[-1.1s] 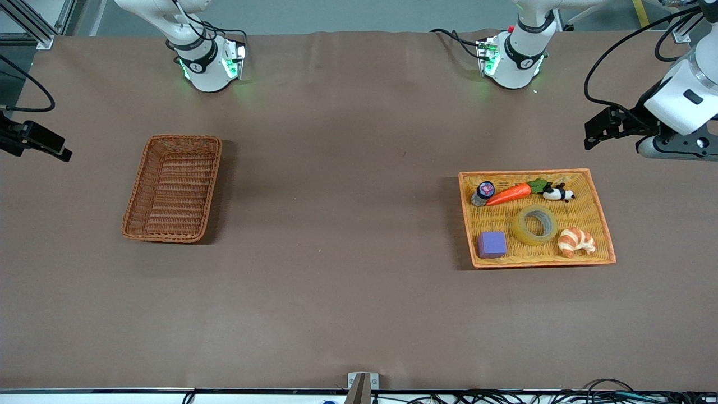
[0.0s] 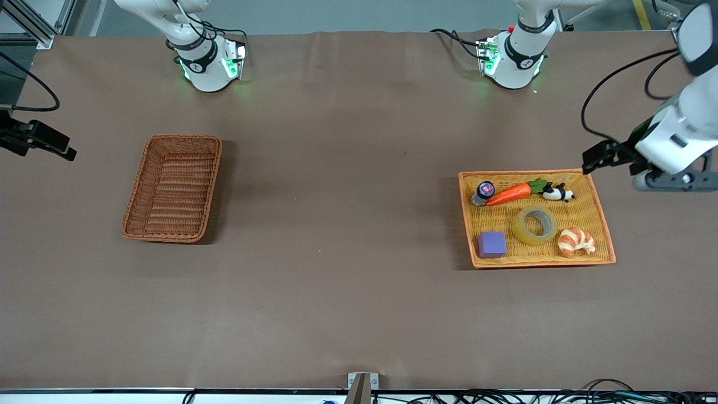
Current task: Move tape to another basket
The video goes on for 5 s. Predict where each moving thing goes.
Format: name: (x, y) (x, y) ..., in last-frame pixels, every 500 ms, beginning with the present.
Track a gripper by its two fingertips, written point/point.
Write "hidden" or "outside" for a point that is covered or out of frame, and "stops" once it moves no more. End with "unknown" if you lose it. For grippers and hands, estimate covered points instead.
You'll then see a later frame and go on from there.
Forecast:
yellowish tape roll: (535, 226) (535, 226) (535, 226) (538, 225) (541, 224) (530, 221) (458, 211) (394, 205) (340, 204) (321, 203) (321, 203)
robot's left gripper: (586, 170)/(629, 171) (555, 199)/(591, 199) (546, 212)/(576, 211) (537, 222)/(565, 221) (542, 225)/(552, 225) (560, 218)/(568, 218) (478, 210)/(486, 210) (391, 202)/(398, 202) (341, 200)/(348, 201) (319, 200)/(341, 203) (352, 196)/(384, 196)
robot's right gripper: (29, 152)/(72, 156) (29, 152)/(73, 156) (29, 152)/(73, 156) (29, 152)/(73, 156) (30, 152)/(73, 156) (30, 152)/(73, 156) (30, 152)/(74, 156) (30, 152)/(74, 156) (30, 152)/(74, 156) (30, 152)/(74, 156) (93, 170)/(136, 168)

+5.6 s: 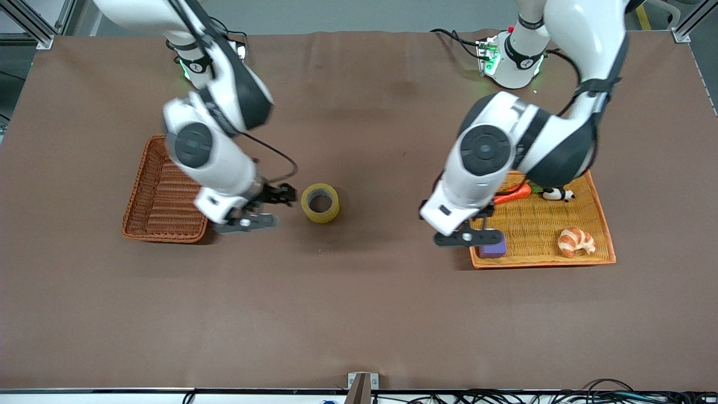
yellowish tape roll: (321, 203) (321, 203) (321, 203) (320, 204) (318, 206) (260, 200) (194, 192) (163, 187) (172, 188) stops
robot's left gripper: (433, 218)/(471, 217) (489, 216)/(531, 213) (582, 201)/(627, 200) (619, 168)/(666, 169) (610, 165)/(655, 166) (605, 162)/(650, 163) stops
robot's right gripper: (254, 208)/(289, 203) (291, 205)/(320, 199) (295, 205)/(323, 198) (299, 209)/(318, 205) (302, 208)/(308, 207) (220, 202)/(228, 202) (140, 191)/(148, 190) (148, 191)/(155, 190) (154, 191)/(166, 189) (116, 199)/(149, 195) (57, 188)/(99, 189)

